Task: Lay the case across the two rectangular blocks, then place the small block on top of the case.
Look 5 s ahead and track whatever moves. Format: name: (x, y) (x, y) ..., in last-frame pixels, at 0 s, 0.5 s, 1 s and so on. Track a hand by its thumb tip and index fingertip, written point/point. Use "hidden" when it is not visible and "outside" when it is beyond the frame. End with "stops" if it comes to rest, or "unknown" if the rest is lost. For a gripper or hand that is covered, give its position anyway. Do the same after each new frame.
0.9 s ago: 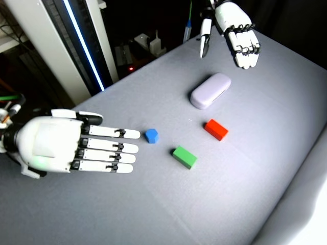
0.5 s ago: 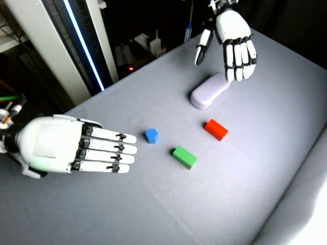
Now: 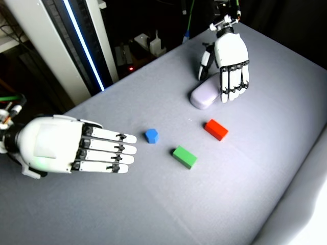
lavender glasses case: (211, 91) (214, 84) (212, 99) (205, 127) (202, 134) (200, 136) stops
left robot hand: (102, 128)/(136, 139) (103, 130)/(137, 140) (106, 129)/(139, 139) (110, 127)/(143, 138) (110, 127)/(144, 137) (110, 128)/(144, 137) (111, 130)/(146, 136) (118, 132)/(153, 133) (138, 135)/(167, 132) (145, 137)/(167, 135) (146, 137)/(160, 135)
right robot hand: (200, 80)/(224, 102) (208, 75)/(231, 93) (208, 88)/(231, 107) (203, 113)/(226, 137) (200, 114)/(228, 139) (198, 110)/(231, 134) (197, 99)/(236, 118) (204, 68)/(245, 65) (208, 62)/(250, 55) (209, 63)/(252, 59) (206, 64)/(251, 62)

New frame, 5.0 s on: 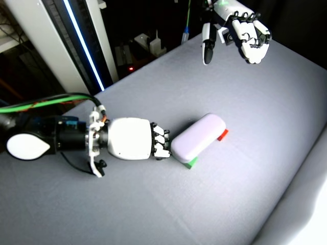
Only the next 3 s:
left robot hand: (146, 137)/(160, 135) (146, 137)/(156, 134) (148, 133)/(160, 130) (177, 132)/(189, 128) (190, 135)/(201, 131) (192, 136)/(203, 132) (194, 134)/(224, 129)
right robot hand: (206, 64)/(251, 62) (205, 64)/(250, 62) (204, 64)/(250, 64) (202, 65)/(246, 66) (202, 66)/(245, 68) stops

